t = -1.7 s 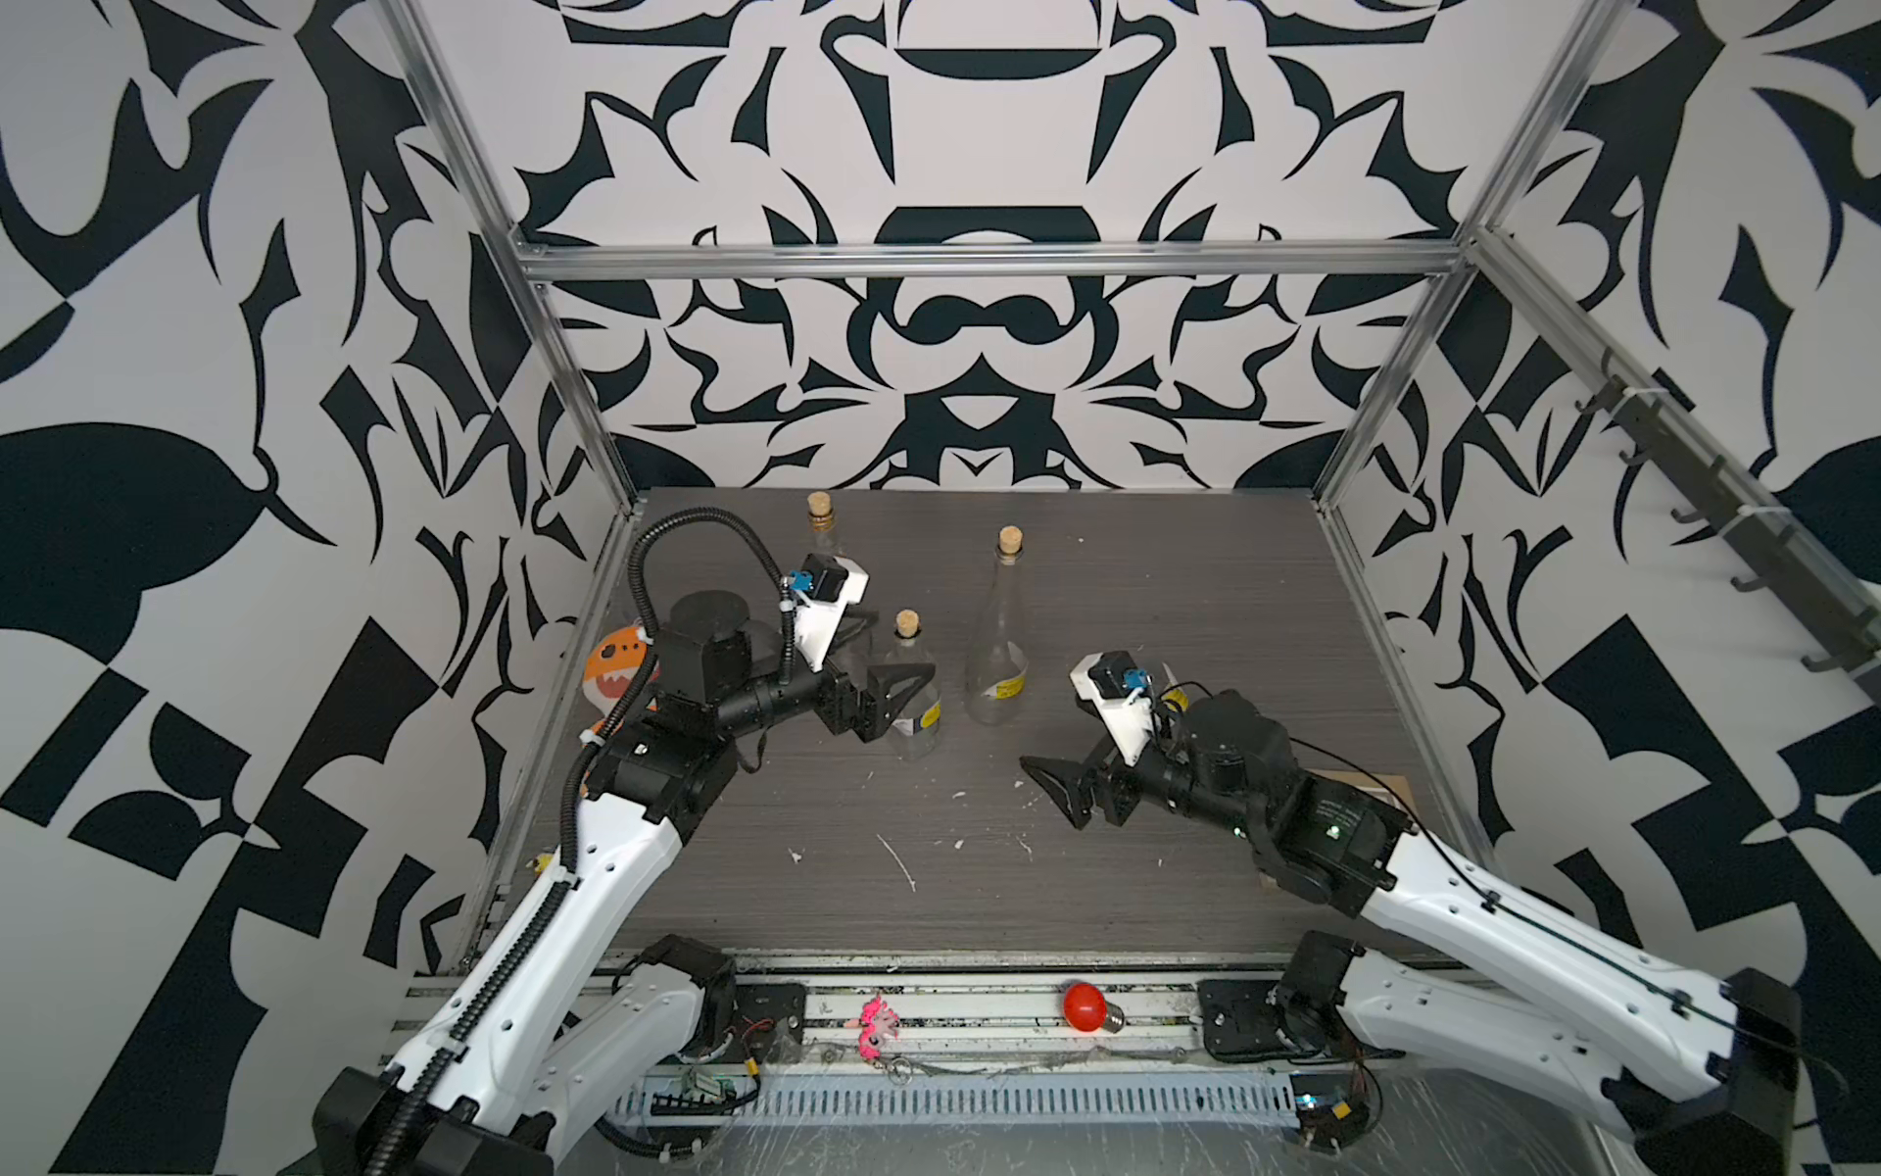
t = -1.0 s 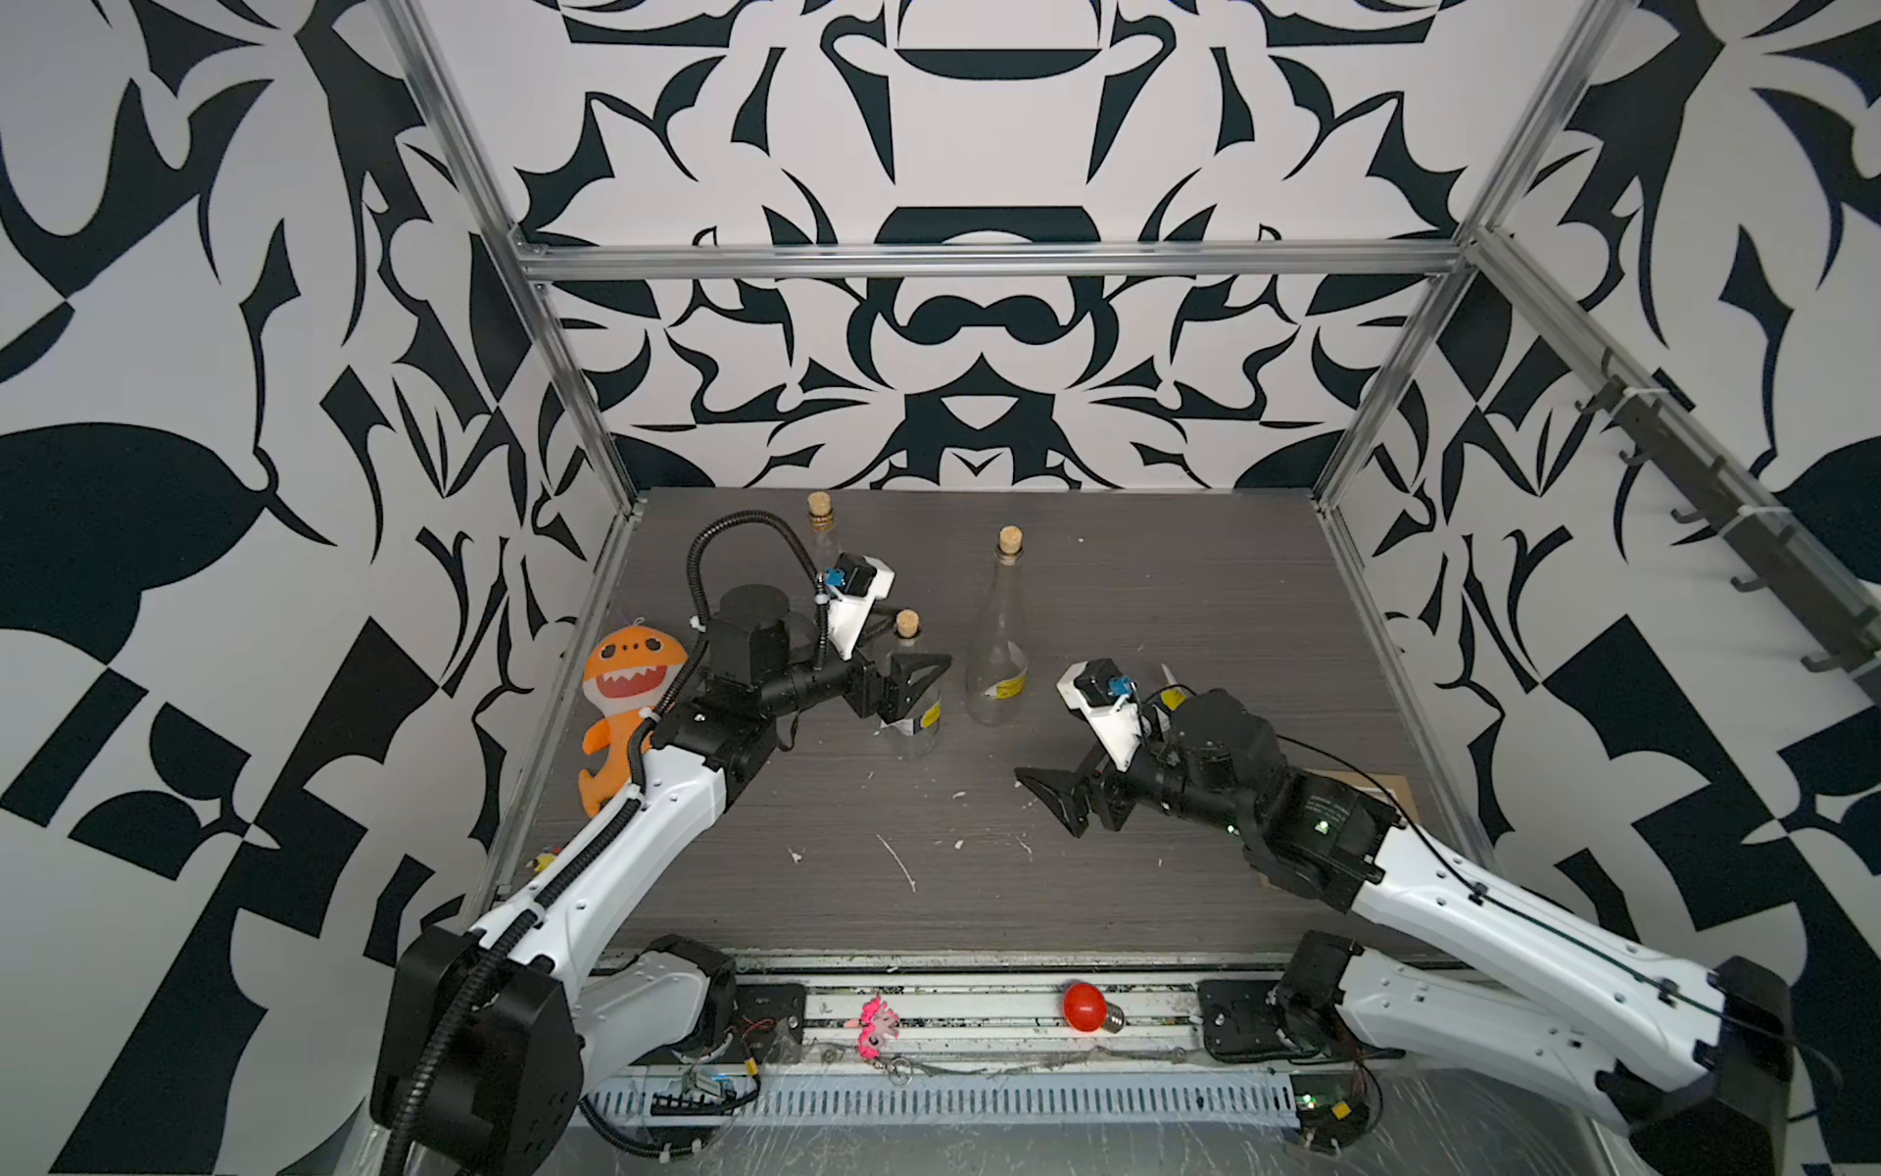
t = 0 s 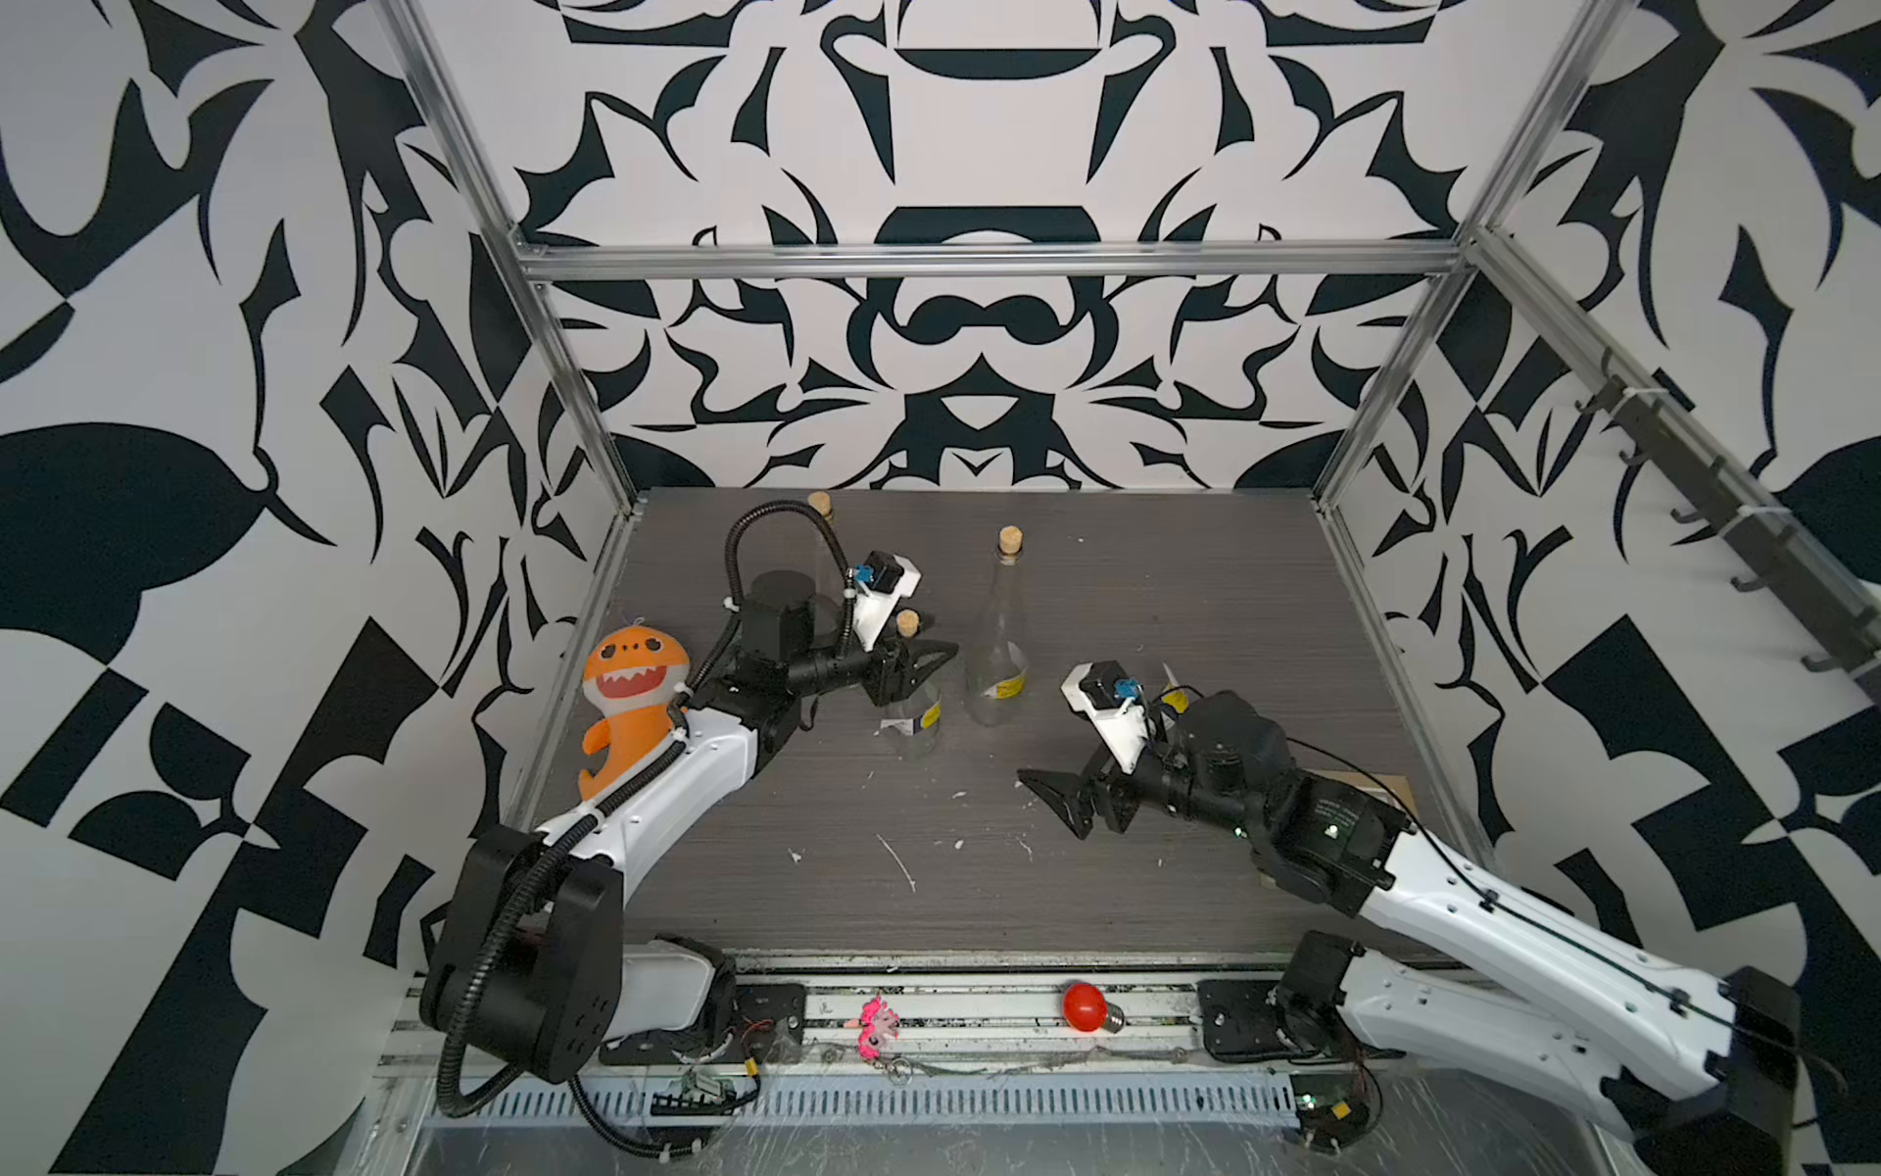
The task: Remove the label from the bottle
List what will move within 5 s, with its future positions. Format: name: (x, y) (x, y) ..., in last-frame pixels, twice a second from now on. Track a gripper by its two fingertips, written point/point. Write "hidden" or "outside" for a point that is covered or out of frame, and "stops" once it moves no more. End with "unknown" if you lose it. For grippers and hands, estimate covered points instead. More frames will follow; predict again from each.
short corked glass bottle: (911, 691) (919, 706) (911, 714) (905, 730) (902, 738) hidden (896, 770) (898, 773) (905, 776) (924, 774) (936, 774)
yellow and white label: (920, 720) (928, 731) (920, 735) hidden hidden hidden hidden hidden hidden hidden (934, 812)
robot's left gripper: (933, 619)/(955, 646) (940, 615)/(952, 631) (932, 613)/(948, 626) (922, 626)/(947, 635) (877, 635)/(904, 636) (863, 656)/(890, 654) (850, 659)/(876, 655) (849, 664)/(876, 660) (868, 668)/(895, 669) (930, 684)/(953, 696) (935, 682)/(957, 696)
robot's right gripper: (1020, 772)/(1066, 706) (1021, 777)/(1066, 711) (1013, 776)/(1054, 714) (954, 798)/(1002, 753) (916, 811)/(965, 778) (888, 807)/(924, 782) (878, 796)/(900, 781) (886, 785)/(893, 781) (892, 787)/(892, 787) (912, 811)/(912, 811) (925, 820)/(925, 820)

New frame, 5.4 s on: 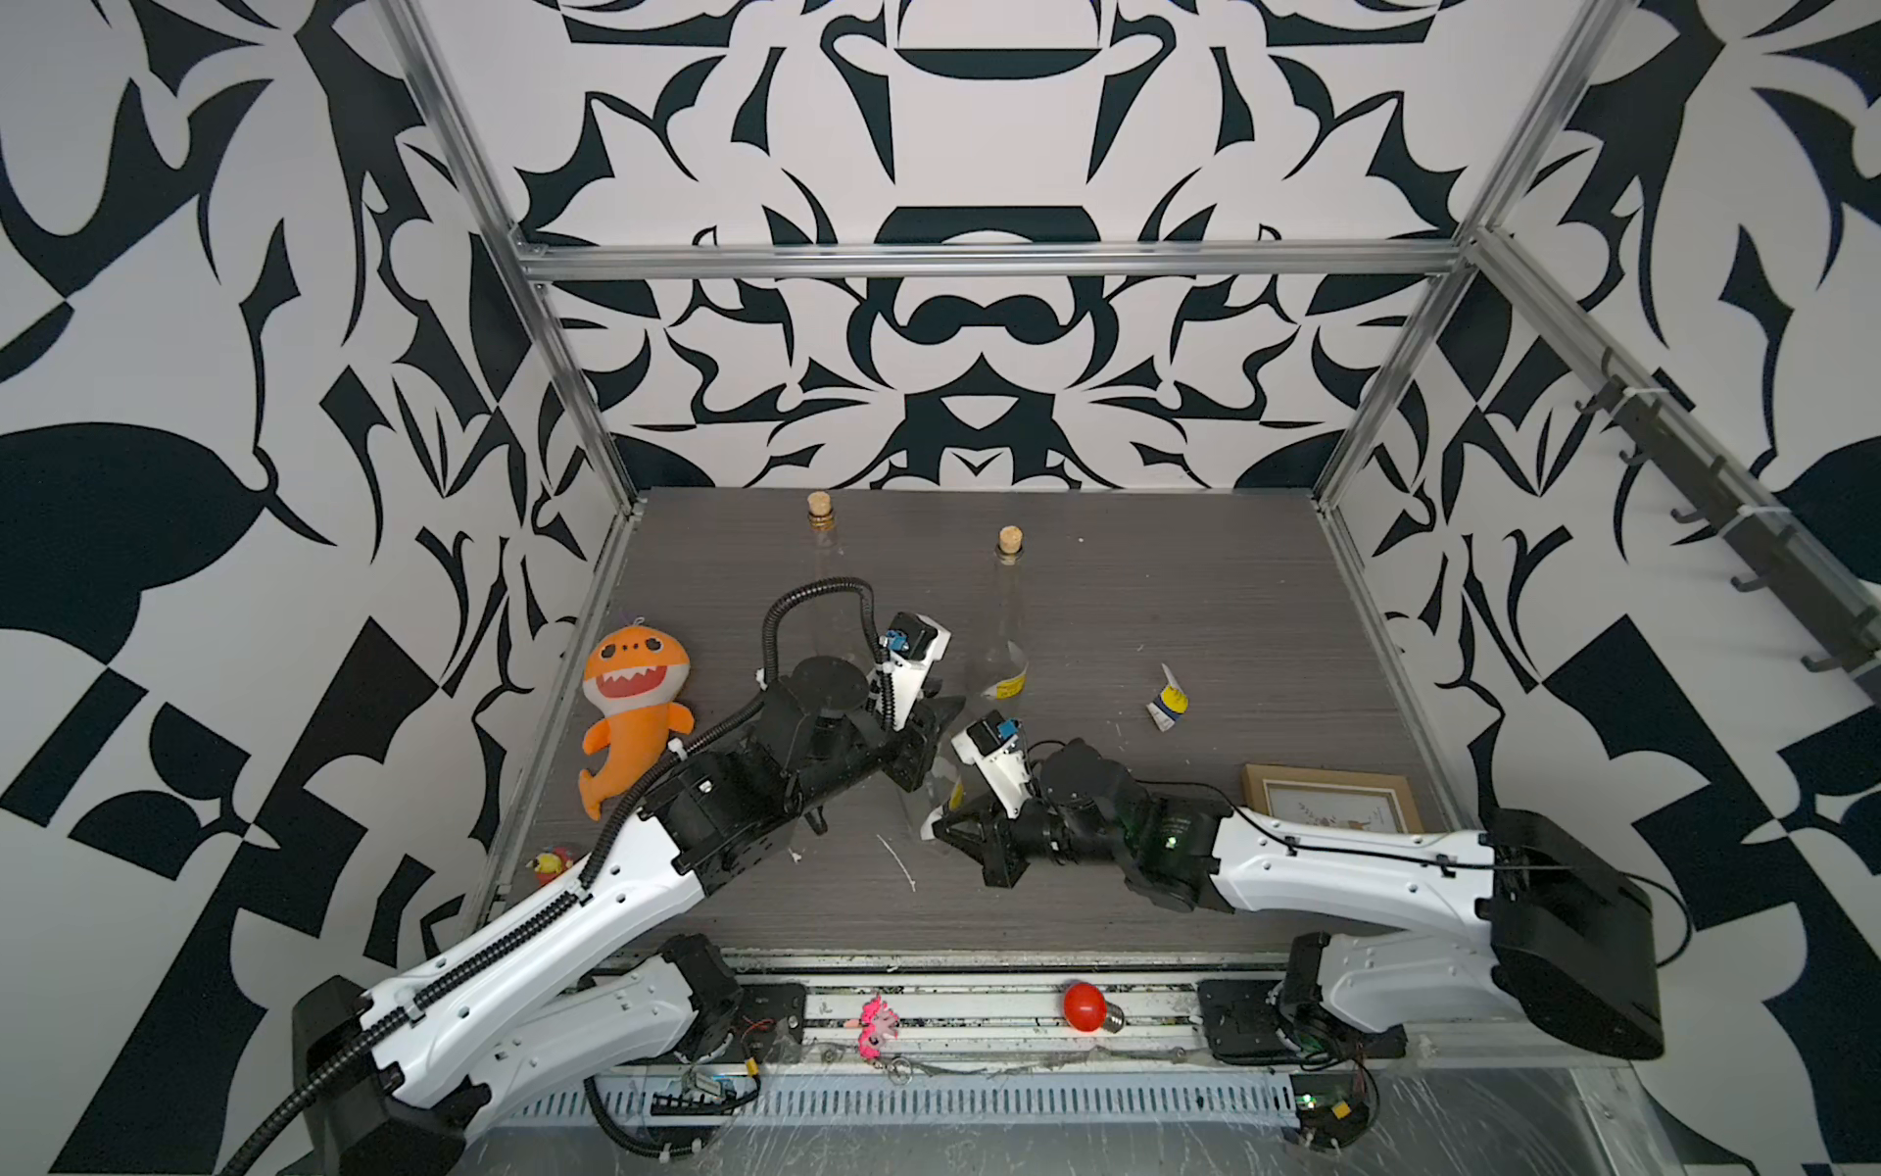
short corked glass bottle: (937, 776) (941, 780) (945, 787) (943, 798) (939, 811) (935, 824) stops
yellow and white label: (944, 808) (948, 815) (961, 822) (966, 833) (969, 846) (972, 859) stops
robot's left gripper: (940, 683)/(961, 699) (952, 694)/(970, 712) (967, 695)/(984, 714) (959, 714)/(975, 734) (976, 743)/(989, 766) (977, 739)/(999, 782) (963, 708)/(1009, 789) (887, 719)/(949, 784) (898, 770)/(953, 830) (922, 776)/(975, 839) (927, 774)/(978, 825)
robot's right gripper: (931, 824)/(931, 824) (937, 832)/(937, 832) (961, 836)/(961, 836) (978, 856)/(978, 856) (985, 867)/(985, 867) stops

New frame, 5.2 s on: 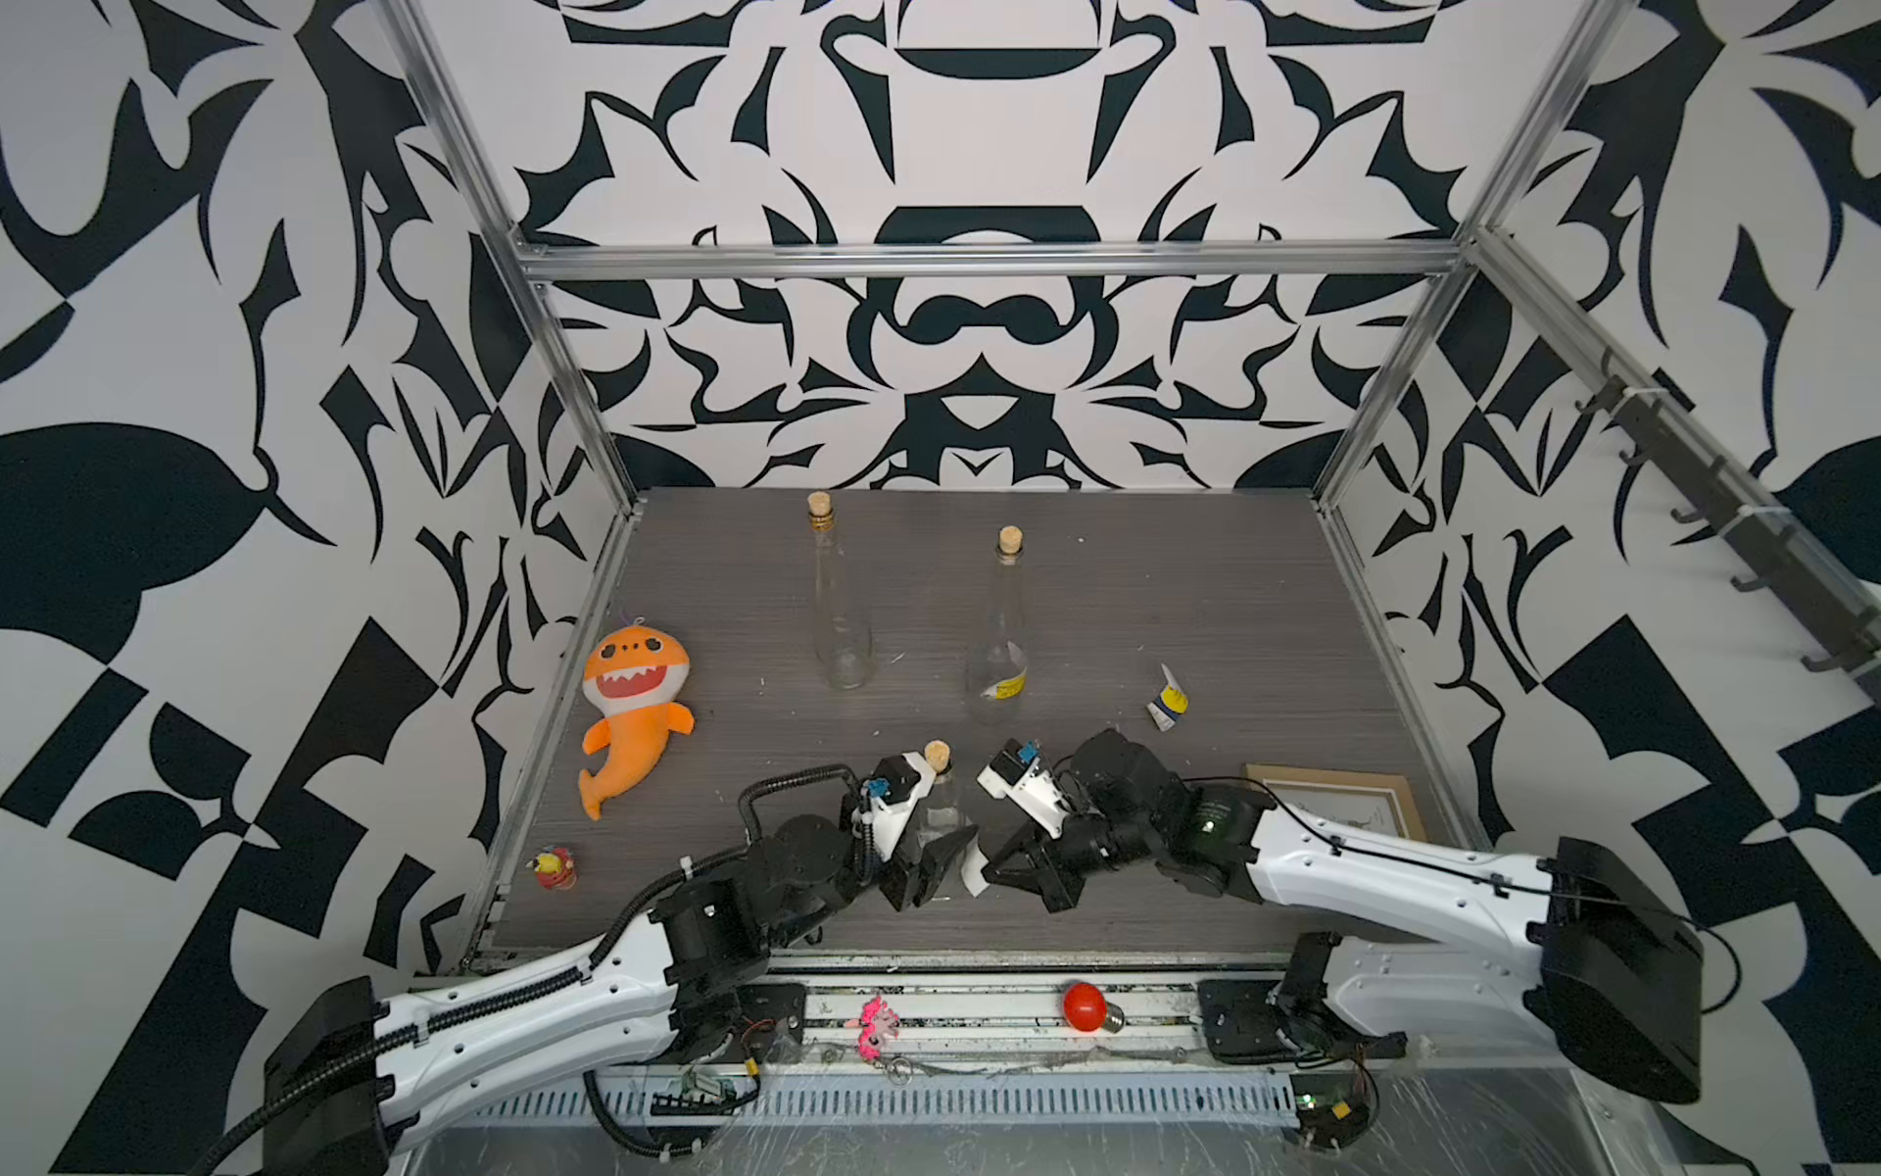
short corked glass bottle: (940, 832) (959, 863) (965, 880) (970, 894) (972, 908) (970, 906) (966, 893) (961, 879) (939, 801) (913, 782) (890, 785)
yellow and white label: (973, 867) (999, 880) (1012, 893) (1023, 906) (1023, 899) (1037, 857) (1061, 792) (1085, 726) (1162, 674) (1251, 606) (1234, 609)
robot's left gripper: (934, 782)/(975, 828) (973, 809)/(997, 874) (978, 805)/(992, 874) (999, 839)/(995, 913) (1009, 862)/(994, 935) (1007, 879)/(982, 954) (1009, 875)/(982, 952) (988, 819)/(988, 897) (942, 751)/(977, 804) (915, 733)/(958, 777) (903, 735)/(947, 779)
robot's right gripper: (978, 872)/(978, 872) (1004, 870)/(1004, 870) (1027, 900)/(1027, 900) (1038, 890)/(1038, 890) (1032, 878)/(1032, 878) (1028, 868)/(1028, 868) (1030, 833)/(1030, 833) (1109, 751)/(1109, 751) (1181, 700)/(1181, 700) (1265, 656)/(1265, 656) (1248, 664)/(1248, 664)

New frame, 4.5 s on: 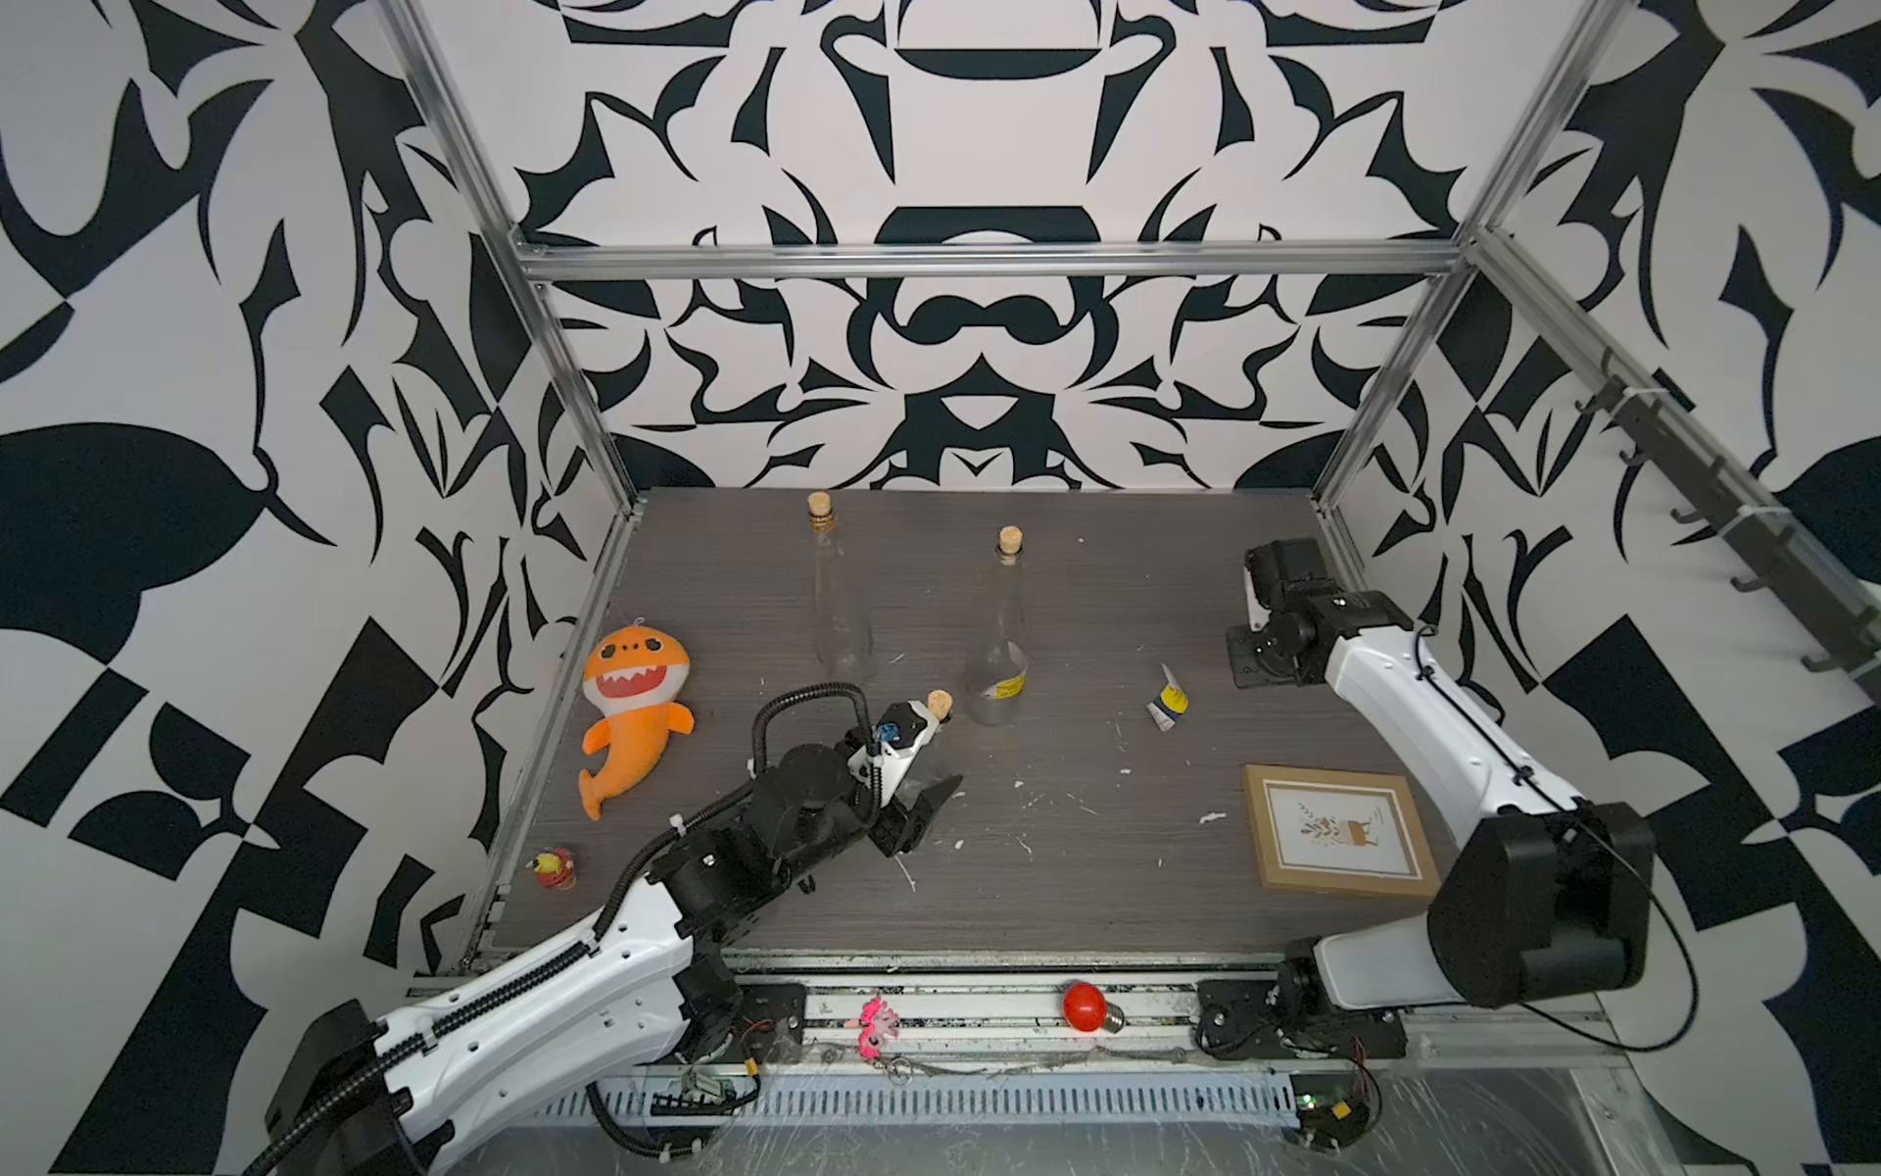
short corked glass bottle: (914, 782) (892, 785) (882, 766) (838, 707) stops
yellow and white label: (1252, 606) (1235, 608) (1229, 609) (1223, 639) hidden hidden (1231, 673) (1231, 668) (1232, 657) stops
robot's left gripper: (915, 733)/(958, 777) (904, 736)/(948, 779) (876, 707)/(926, 744) (809, 661)/(864, 681) (818, 666)/(871, 686) (822, 669)/(875, 689) (811, 659)/(886, 688) (810, 652)/(887, 684) (822, 639)/(897, 678) (842, 626)/(914, 672) (818, 590)/(899, 632)
robot's right gripper: (1264, 656)/(1264, 656) (1248, 667)/(1248, 667) (1243, 658)/(1243, 658) (1243, 684)/(1243, 684) (1248, 700)/(1248, 700) (1237, 670)/(1244, 670) (1212, 671)/(1224, 671) (1202, 665)/(1222, 667) (1206, 616)/(1249, 621) (1195, 621)/(1265, 629) (1167, 621)/(1236, 624)

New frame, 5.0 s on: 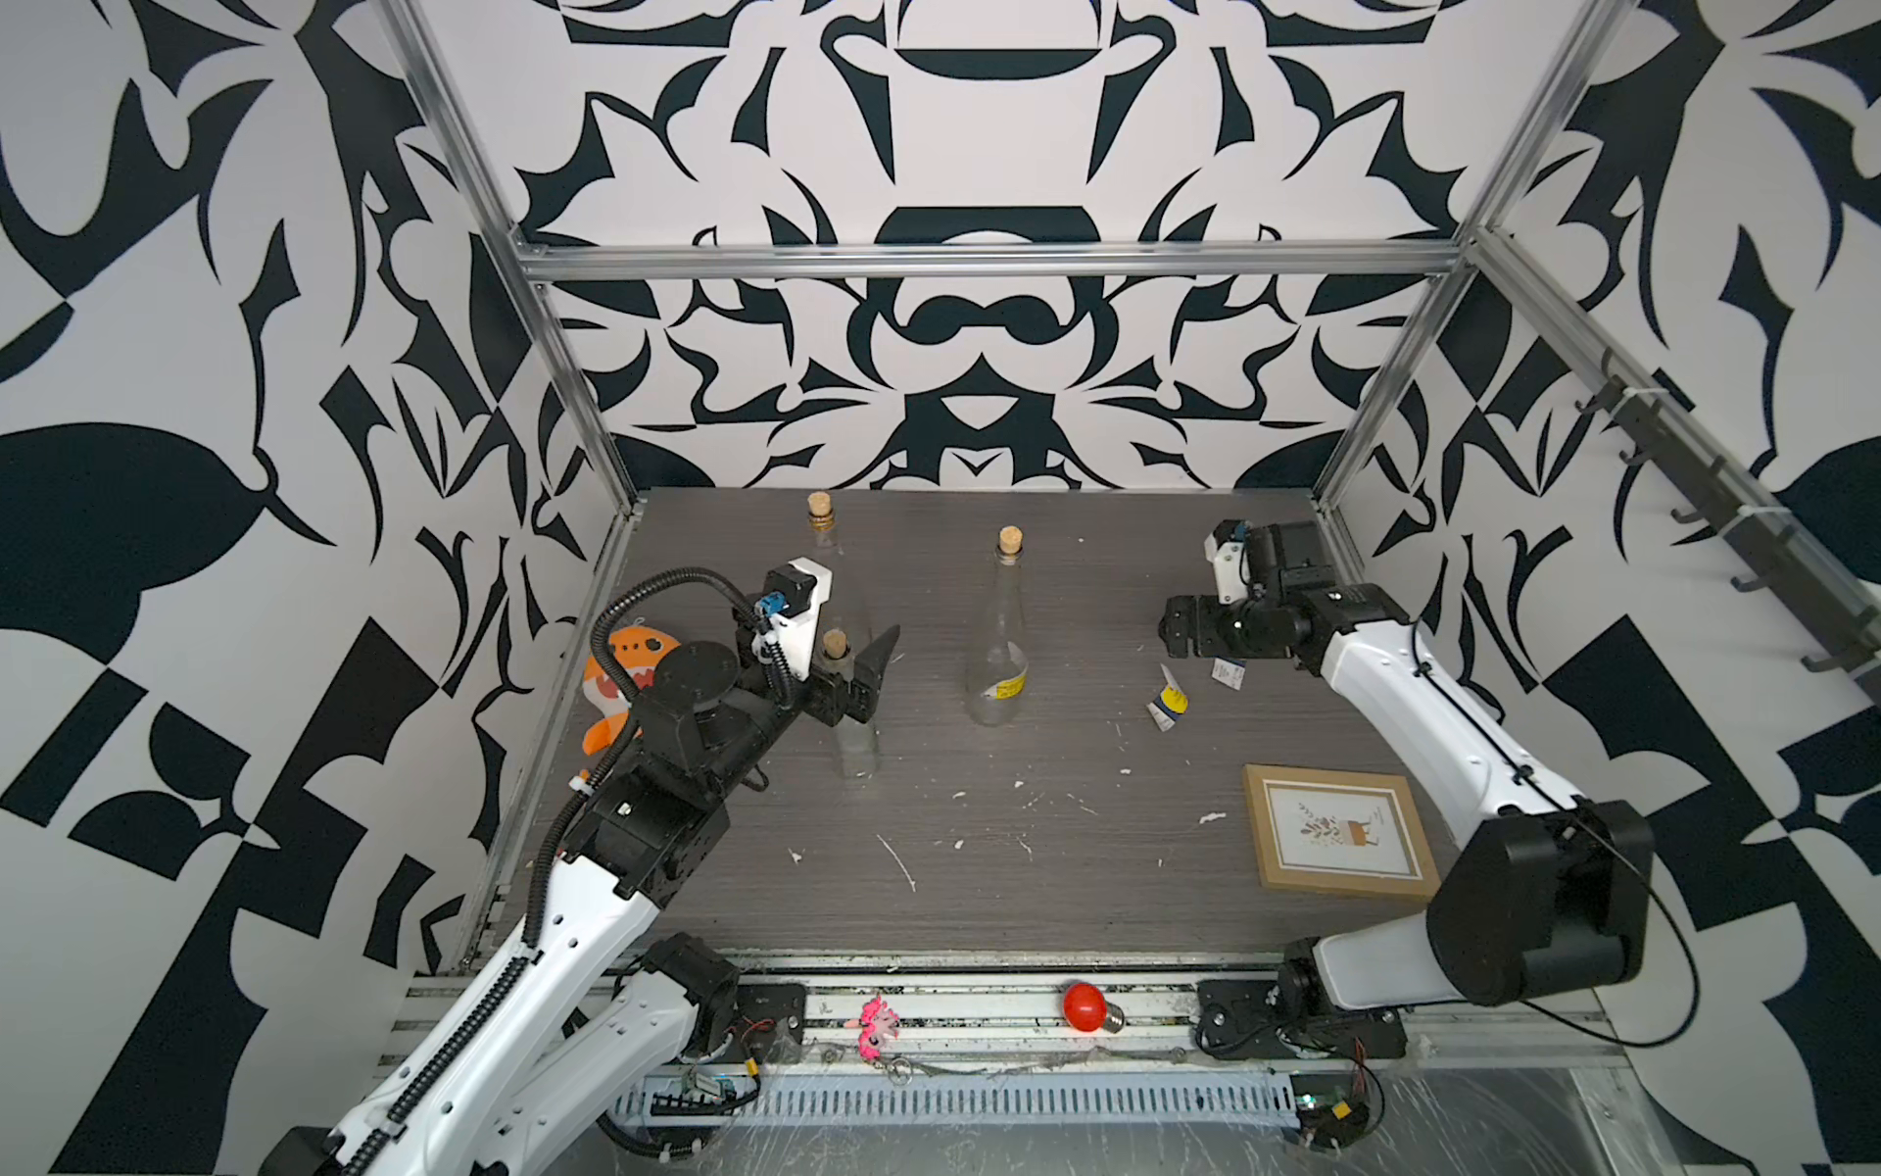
tall corked glass bottle: (1002, 644) (1002, 644) (1002, 644) (1002, 644) (1002, 644) (1007, 648) (1020, 660) (1019, 678) (996, 694) stops
yellow and white label: (1005, 688) (1005, 688) (1005, 688) (1005, 688) (1005, 688) (1010, 693) (1023, 706) (1024, 731) (1009, 747) (1012, 761) hidden
robot's left gripper: (817, 586)/(898, 629) (900, 572)/(965, 630) (959, 581)/(1019, 633) (983, 569)/(1043, 612) (1001, 534)/(1054, 572) (1022, 535)/(1047, 553) (1045, 540)/(1061, 554) (1054, 566)/(1072, 581) (1018, 567)/(1042, 579) (1027, 589)/(1053, 599) (1004, 585)/(1031, 591)
robot's right gripper: (1165, 622)/(1233, 624) (1139, 618)/(1197, 608) (1136, 630)/(1187, 609) (1143, 637)/(1194, 613) (1138, 649)/(1188, 626) (1136, 651)/(1185, 628) (1134, 652)/(1182, 628) (1126, 674)/(1177, 649) (1095, 728)/(1147, 697) (1040, 761)/(1084, 734) (1008, 764)/(1041, 749)

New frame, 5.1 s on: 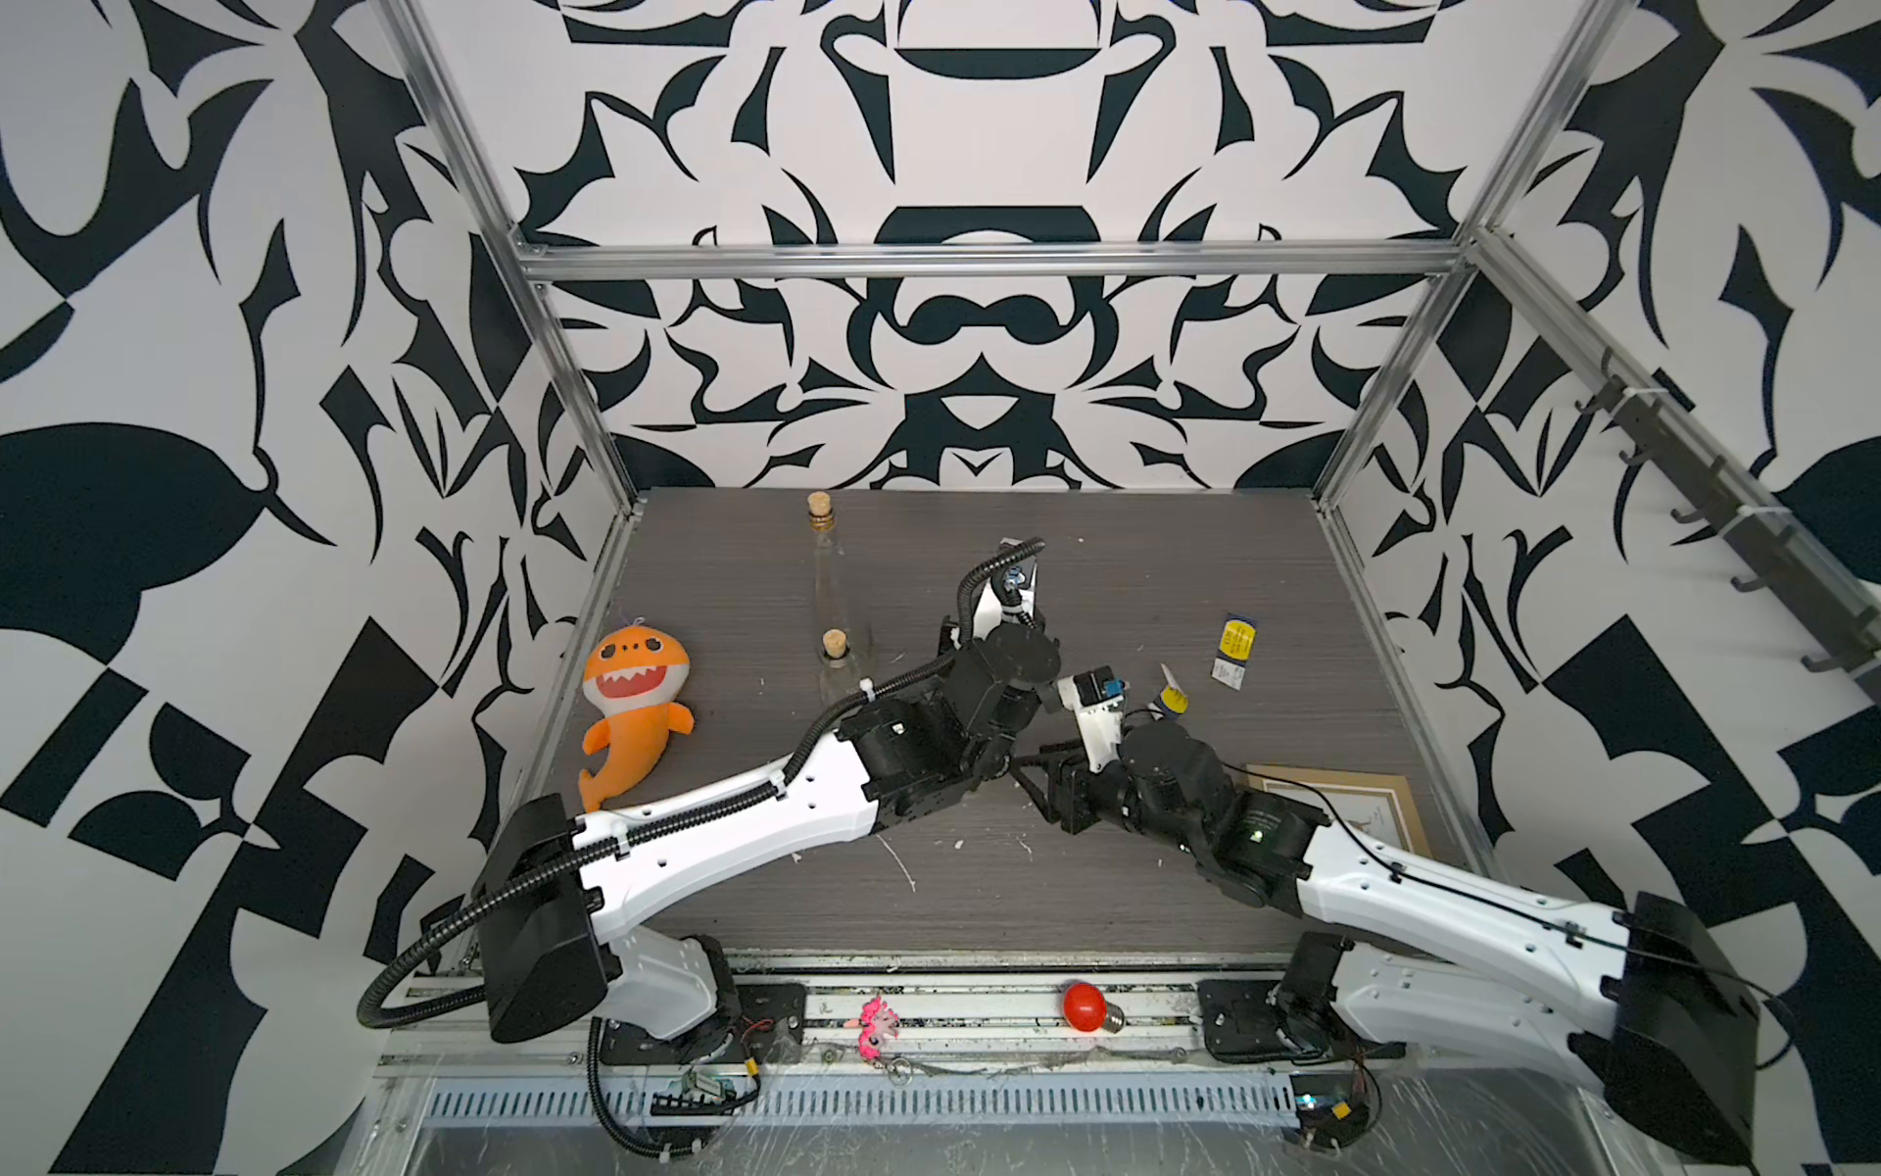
tall corked glass bottle: (996, 706) (982, 709) (985, 711) (992, 719) (997, 722) (999, 723) (998, 726) (996, 731) stops
robot's left gripper: (999, 587)/(1026, 592) (978, 581)/(1006, 584) (981, 589)/(1010, 593) (1026, 611)/(1051, 625) (1032, 620)/(1054, 636) (1030, 624)/(1051, 640) (1028, 627)/(1049, 643) (1034, 643)/(1052, 663) (1035, 642)/(1052, 663) (1035, 652)/(1049, 675) (1033, 658)/(1045, 682)
robot's right gripper: (1008, 761)/(1034, 749) (996, 749)/(1016, 743) (999, 756)/(999, 756) (1001, 770)/(1001, 770) (1000, 786)/(1000, 786) (1015, 798)/(1015, 798) (1023, 814)/(1023, 814) (1024, 829)/(1024, 829) (1038, 824)/(1038, 824) (1046, 819)/(1046, 819) (1043, 796)/(1043, 796)

